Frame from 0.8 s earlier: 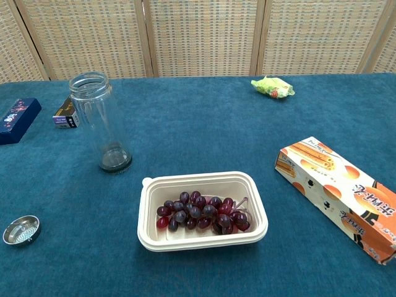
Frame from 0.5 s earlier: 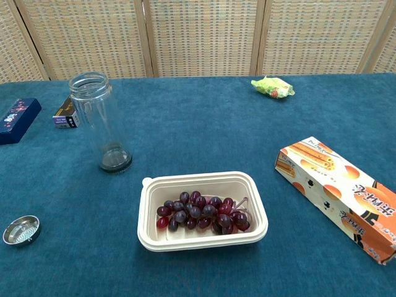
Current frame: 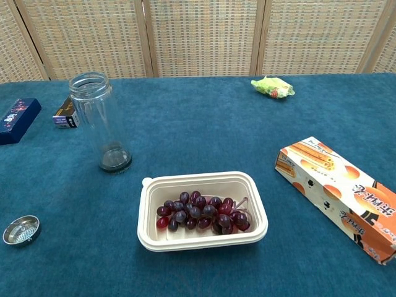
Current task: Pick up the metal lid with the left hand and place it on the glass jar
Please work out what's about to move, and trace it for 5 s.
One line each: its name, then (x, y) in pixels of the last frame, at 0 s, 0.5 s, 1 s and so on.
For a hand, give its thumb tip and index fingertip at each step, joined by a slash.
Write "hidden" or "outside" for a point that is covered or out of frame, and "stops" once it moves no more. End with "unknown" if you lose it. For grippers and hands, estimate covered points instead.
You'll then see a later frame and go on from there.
round metal strainer lid: (22, 231) (22, 231) (21, 231) (20, 231) (15, 220) (15, 139) (54, 69) (84, 65) (88, 76) (89, 82) (90, 86)
left robot hand: outside outside (8, 233)/(15, 218) (11, 231)/(12, 223) (7, 215)/(8, 210) (7, 129)/(9, 125) (47, 57)/(48, 53) (79, 53)/(80, 49) (85, 64)/(86, 60) (82, 68)/(87, 43) (77, 71)/(88, 17)

